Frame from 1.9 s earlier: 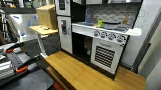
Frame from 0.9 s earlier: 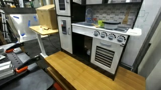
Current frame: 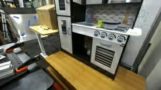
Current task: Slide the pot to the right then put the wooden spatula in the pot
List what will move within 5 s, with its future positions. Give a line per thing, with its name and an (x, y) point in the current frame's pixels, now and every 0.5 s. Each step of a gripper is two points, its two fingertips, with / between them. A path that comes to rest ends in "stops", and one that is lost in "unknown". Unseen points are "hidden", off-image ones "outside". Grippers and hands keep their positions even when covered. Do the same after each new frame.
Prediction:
black robot gripper: outside outside outside outside outside (87, 4)/(97, 1) (88, 6)/(98, 2) (91, 8)/(101, 5) (95, 13)/(104, 11) (96, 16)/(104, 16) (95, 19)/(101, 19)

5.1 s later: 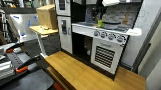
gray pot: (111, 25) (111, 25) (114, 25) (120, 26) stops
black robot gripper: (94, 20)/(100, 20) (100, 22)/(101, 22) (105, 23)/(106, 23) (110, 22)/(111, 22) (106, 22)/(108, 22) (101, 18)/(105, 18) (96, 14)/(103, 13) (92, 17)/(101, 17) (89, 23)/(98, 23) (92, 25)/(101, 24) (94, 25)/(101, 25)

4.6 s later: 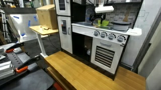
wooden spatula: (96, 25) (96, 25) (97, 25) (99, 22) (102, 19) (106, 15) (112, 14) (114, 16) (116, 19) (117, 21) (119, 22)
black robot gripper: (92, 25)/(101, 24) (94, 26)/(101, 25) (96, 26)/(101, 26) (99, 23)/(104, 23) (102, 19)/(107, 19) (105, 16)/(111, 15) (111, 15)/(117, 14) (113, 17)/(120, 17) (114, 17)/(122, 17) (115, 16)/(125, 17) (116, 16)/(127, 17)

